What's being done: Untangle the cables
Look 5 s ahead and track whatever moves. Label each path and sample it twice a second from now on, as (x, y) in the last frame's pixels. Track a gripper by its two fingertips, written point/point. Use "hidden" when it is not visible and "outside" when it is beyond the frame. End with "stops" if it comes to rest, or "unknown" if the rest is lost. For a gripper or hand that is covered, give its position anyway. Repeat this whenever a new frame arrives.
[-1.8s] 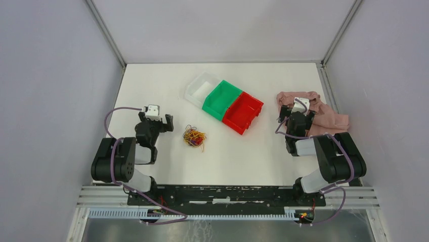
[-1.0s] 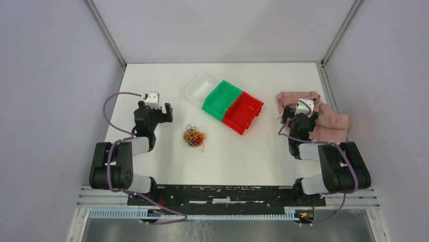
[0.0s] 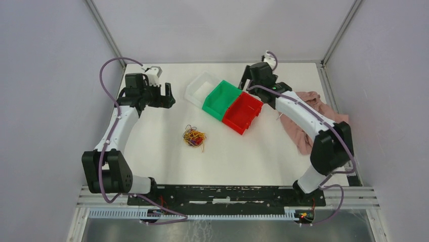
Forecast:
clear plastic bin: (202, 90) (200, 95) (198, 101) (197, 104) stops
thin dark cable: (192, 134) (192, 134) (192, 134) (192, 134) (192, 134) (192, 134) (192, 134) (192, 134) (194, 133) (198, 131) (202, 132)
robot's left gripper: (158, 99)/(174, 101) (160, 105)/(175, 108) (161, 109)/(176, 115) (165, 114)/(179, 120) (171, 119)/(182, 125) (187, 127)/(192, 132) (185, 122)/(191, 129) (185, 123)/(190, 129) (192, 124)/(192, 124) (195, 121)/(195, 121) (201, 122)/(201, 122)
robot's right gripper: (244, 84)/(261, 89) (233, 95)/(248, 98) (234, 97)/(239, 98) (234, 96)/(240, 97) (226, 94)/(243, 94) (226, 109)/(240, 106) (225, 113)/(238, 111) (224, 114)/(237, 111) (220, 116)/(231, 113) (202, 129)/(212, 119) (197, 131)/(205, 120)

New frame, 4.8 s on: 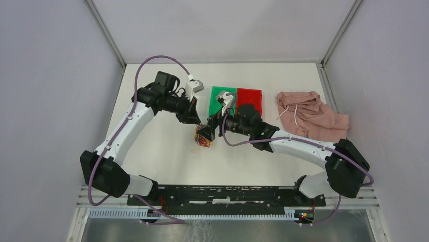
tangled multicoloured cable bundle: (204, 136) (201, 134) (200, 133) (206, 138) (214, 144) (219, 147) (217, 149) (210, 155) stops
thin dark cable: (202, 132) (200, 130) (199, 126) (201, 118) (198, 107) (183, 90) (182, 106) (197, 149) (194, 149) (195, 148) (197, 147)
thin yellow cable: (204, 137) (201, 136) (200, 135) (207, 140) (214, 146) (219, 150) (217, 151) (213, 156) stops
robot's left gripper: (200, 122)/(200, 122) (203, 118)/(203, 118) (204, 111)/(204, 111) (202, 93)/(202, 93) (186, 55)/(186, 55) (144, 18)/(144, 18) (122, 3)/(122, 3) (177, 69)/(181, 72) (181, 144)/(183, 158) (184, 152)/(182, 164) (186, 157)/(185, 162)
robot's right gripper: (197, 131)/(207, 120) (195, 127)/(200, 120) (189, 130)/(192, 126) (195, 135)/(199, 131) (203, 142)/(208, 138) (209, 147)/(215, 142) (212, 148)/(220, 142) (206, 134)/(215, 125) (211, 139)/(218, 132) (215, 135)/(223, 130) (217, 132)/(224, 127)

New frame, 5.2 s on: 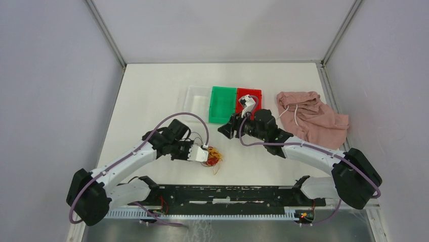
tangled multicoloured cable bundle: (210, 157) (199, 159) (198, 158) (199, 158) (200, 155) (199, 149) (200, 145) (203, 138) (207, 144) (202, 144) (204, 152)
thin dark cable: (197, 147) (194, 148) (192, 148) (192, 148) (191, 147) (185, 147) (189, 152) (200, 153) (204, 152) (206, 153) (196, 156)
thin yellow cable: (212, 158) (201, 160) (200, 160) (201, 159) (202, 157) (200, 152) (201, 148) (203, 142) (208, 146) (202, 145) (204, 154)
robot's left gripper: (187, 155)/(187, 155) (188, 146)/(187, 157) (184, 149)/(181, 161) (177, 151)/(173, 164) (182, 146)/(182, 146) (194, 140)/(194, 140) (199, 139)/(199, 139) (202, 141)/(202, 141) (204, 139)/(204, 139) (200, 140)/(200, 140) (199, 142)/(199, 142)
robot's right gripper: (218, 129)/(226, 125) (216, 131)/(224, 126) (218, 131)/(225, 127) (217, 131)/(225, 127) (217, 131)/(224, 126) (210, 138)/(217, 131) (204, 141)/(211, 131) (202, 139)/(210, 130) (210, 136)/(217, 131) (217, 138)/(228, 130) (207, 141)/(216, 127)

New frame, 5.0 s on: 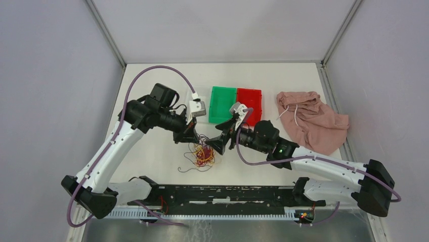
tangled multicoloured cable bundle: (204, 153) (205, 150) (207, 144) (211, 136) (229, 142) (233, 147) (232, 148) (224, 149) stops
thin dark cable: (195, 156) (200, 155) (202, 148) (204, 144) (196, 120) (185, 79) (149, 58) (179, 76) (194, 90) (205, 88) (202, 92)
thin yellow cable: (204, 155) (205, 153) (207, 147) (210, 140) (227, 139) (227, 133) (223, 141) (216, 147) stops
robot's left gripper: (199, 142)/(199, 142) (201, 138)/(201, 138) (203, 132)/(203, 132) (199, 135)/(199, 135) (183, 103)/(183, 103) (150, 32)/(150, 32) outside (163, 34)/(163, 34) (189, 54)/(189, 54) (198, 56)/(198, 56) (198, 56)/(198, 56)
robot's right gripper: (205, 141)/(215, 127) (194, 141)/(202, 128) (196, 130)/(204, 123) (212, 129)/(218, 125) (228, 135)/(235, 131) (231, 141)/(237, 138) (230, 145)/(239, 141) (213, 149)/(221, 141) (217, 143)/(229, 133) (225, 125)/(238, 120) (228, 124)/(241, 119)

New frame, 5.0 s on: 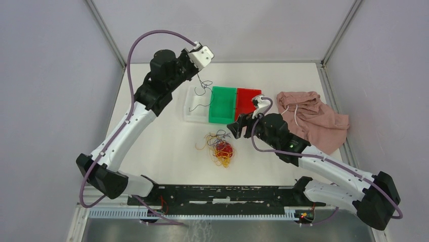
thin dark cable: (202, 92) (198, 92) (195, 95) (195, 99) (199, 105) (196, 107) (197, 105) (197, 105) hidden hidden hidden
robot's left gripper: (198, 57)/(198, 57) (192, 62)/(192, 62) (184, 67)/(184, 67) (195, 74)/(195, 74) (197, 84)/(197, 84) (196, 94)/(198, 96) (194, 72)/(206, 84) (198, 122)/(202, 136) (208, 132)/(210, 142) (211, 133)/(211, 140) (212, 134)/(212, 134)
robot's right gripper: (228, 124)/(241, 119) (231, 127)/(244, 122) (231, 128)/(244, 123) (233, 126)/(247, 122) (235, 126)/(248, 123) (235, 126)/(248, 123) (236, 127)/(249, 124) (229, 134)/(240, 130) (231, 132)/(242, 128) (238, 135)/(249, 131) (237, 135)/(248, 131)

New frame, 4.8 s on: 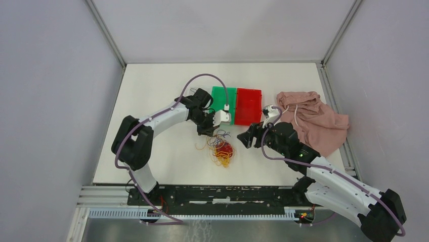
tangled multicoloured cable bundle: (221, 148) (221, 147) (223, 148) (216, 145) (210, 144) (204, 141) (204, 128) (204, 135) (206, 140) (208, 145) (209, 154)
thin yellow cable: (214, 147) (212, 140) (211, 135) (209, 129) (212, 113) (214, 93) (208, 79) (209, 88) (210, 92) (209, 90) (199, 85)
robot's left gripper: (212, 136)/(212, 136) (211, 121)/(211, 121) (213, 117)/(213, 117) (216, 109)/(216, 109) (219, 80)/(219, 80) (214, 49)/(214, 49) (201, 30)/(201, 30) (205, 44)/(205, 44) (205, 44)/(205, 44) (203, 34)/(203, 34) outside
robot's right gripper: (238, 135)/(249, 132) (228, 134)/(239, 128) (216, 125)/(225, 116) (212, 118)/(222, 112) (206, 125)/(215, 121) (209, 133)/(216, 130) (216, 136)/(228, 129) (203, 122)/(214, 107) (190, 119)/(195, 112) (194, 137)/(199, 132) (204, 147)/(211, 142)

